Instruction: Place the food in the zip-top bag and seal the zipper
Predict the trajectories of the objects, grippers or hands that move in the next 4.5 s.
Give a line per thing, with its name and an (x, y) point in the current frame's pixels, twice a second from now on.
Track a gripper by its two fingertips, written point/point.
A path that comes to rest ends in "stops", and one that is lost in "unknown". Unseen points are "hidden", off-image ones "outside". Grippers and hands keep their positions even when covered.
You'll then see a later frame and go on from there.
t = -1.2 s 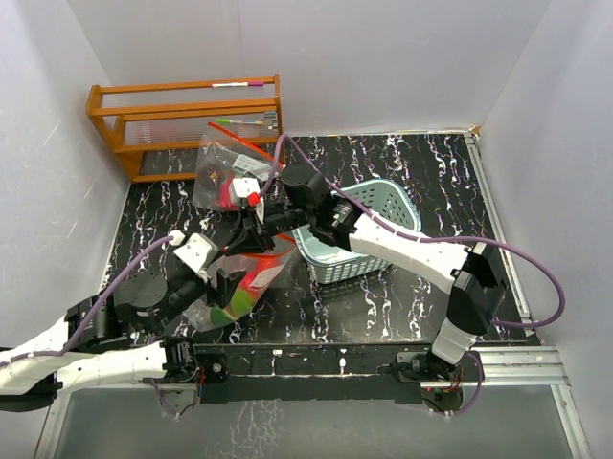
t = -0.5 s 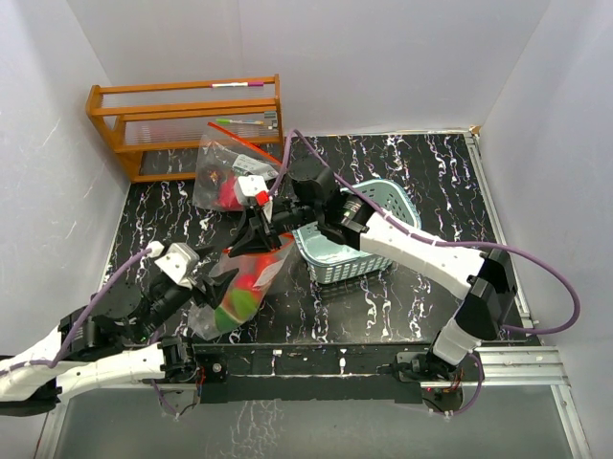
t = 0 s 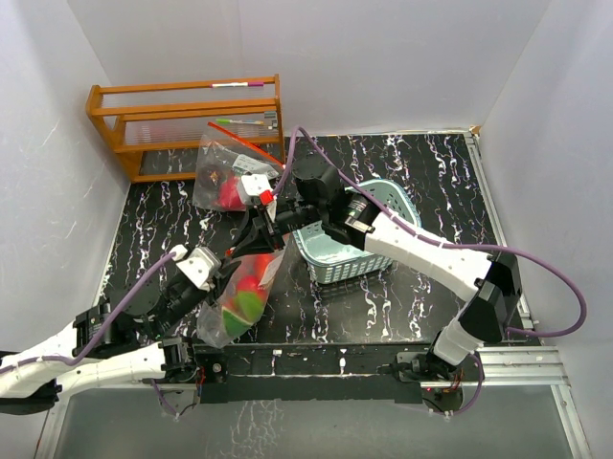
zip-top bag with green and red toy fruit: (239, 295) (233, 292) (222, 285) (212, 276) (210, 267) (250, 235) (362, 198) (329, 184) (336, 194) (336, 195)
robot's left gripper: (238, 255)/(242, 259) (231, 249)/(232, 249) (217, 244)/(218, 245) (195, 235)/(196, 236) (190, 230)/(191, 230) (237, 197)/(238, 198) (344, 153)/(345, 154) (316, 139)/(317, 139) (286, 137)/(321, 157) (235, 181)/(271, 198)
robot's right gripper: (230, 253)/(228, 248) (227, 248)/(226, 243) (233, 234)/(232, 229) (266, 241)/(265, 237) (281, 241)/(282, 235) (307, 212)/(331, 186) (361, 195)/(397, 181) (365, 206)/(401, 194) (351, 217)/(386, 210) (362, 222)/(395, 230)

